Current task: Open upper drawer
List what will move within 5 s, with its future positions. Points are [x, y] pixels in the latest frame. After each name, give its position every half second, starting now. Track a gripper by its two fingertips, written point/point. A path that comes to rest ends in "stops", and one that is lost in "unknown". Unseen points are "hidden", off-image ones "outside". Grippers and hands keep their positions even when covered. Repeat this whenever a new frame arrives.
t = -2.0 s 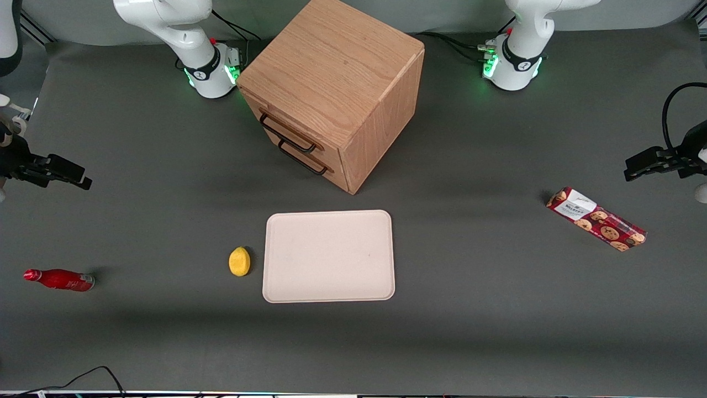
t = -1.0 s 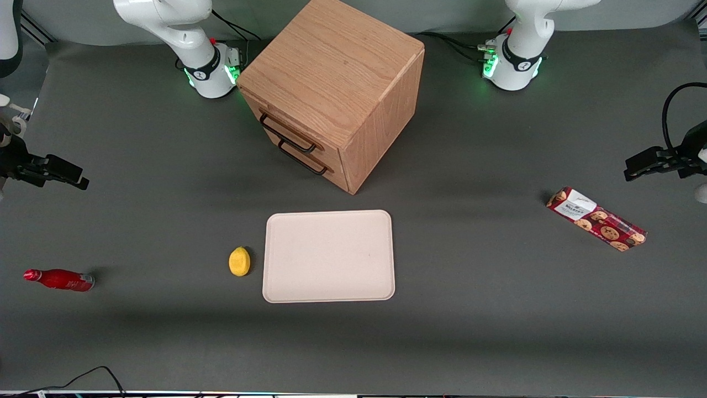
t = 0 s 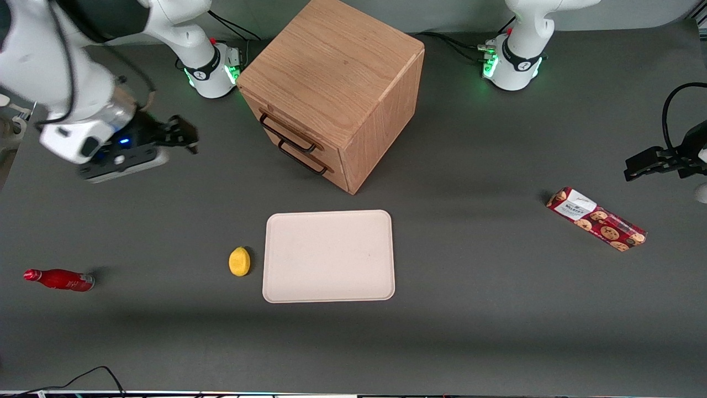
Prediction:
upper wooden drawer with black handle: [321, 99] [321, 99] [321, 99] [321, 99] [321, 99] [321, 99] [321, 99] [321, 99] [321, 100] [315, 107] [306, 118]
gripper: [153, 163]/[194, 151] [222, 137]/[260, 117] [242, 136]/[277, 115] [247, 147]/[276, 120] [252, 153]/[279, 128] [256, 154]/[281, 130] [258, 156]/[282, 131] [261, 157]/[284, 133] [263, 162]/[286, 138] [259, 168]/[281, 143] [246, 182]/[267, 156]

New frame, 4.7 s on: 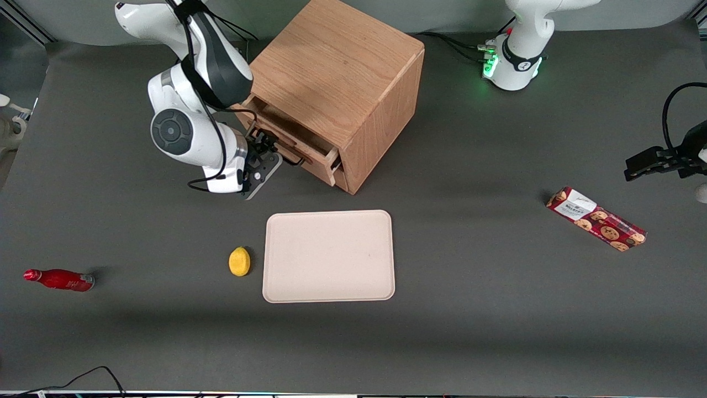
upper wooden drawer with black handle: [312, 111] [301, 124] [290, 136] [284, 145] [279, 151] [274, 157] [271, 162] [269, 165] stops
gripper: [253, 174]/[275, 149] [241, 189]/[262, 163] [230, 205]/[252, 178] [220, 215]/[243, 189] [214, 223]/[236, 196] [206, 230]/[229, 203] [203, 233]/[226, 206] [196, 237]/[219, 210] [178, 244]/[204, 214] [139, 195]/[176, 176] [105, 160]/[145, 157]

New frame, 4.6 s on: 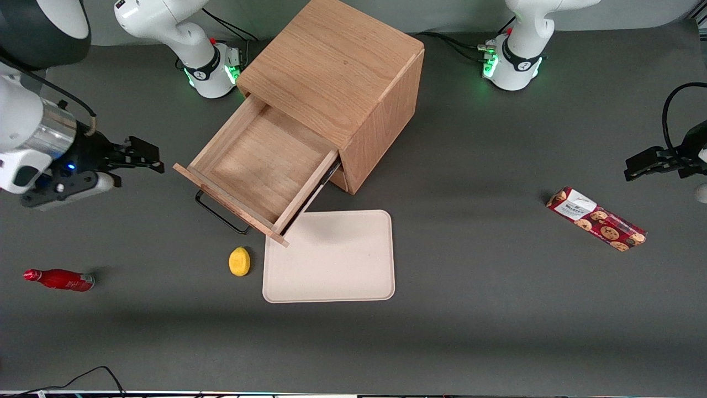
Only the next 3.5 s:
gripper: [124, 183]/[163, 170] [93, 160]/[132, 159] [54, 175]/[94, 178] [48, 187]/[87, 193] [33, 194]/[73, 201] [23, 186]/[65, 191] [57, 172]/[95, 178] unknown

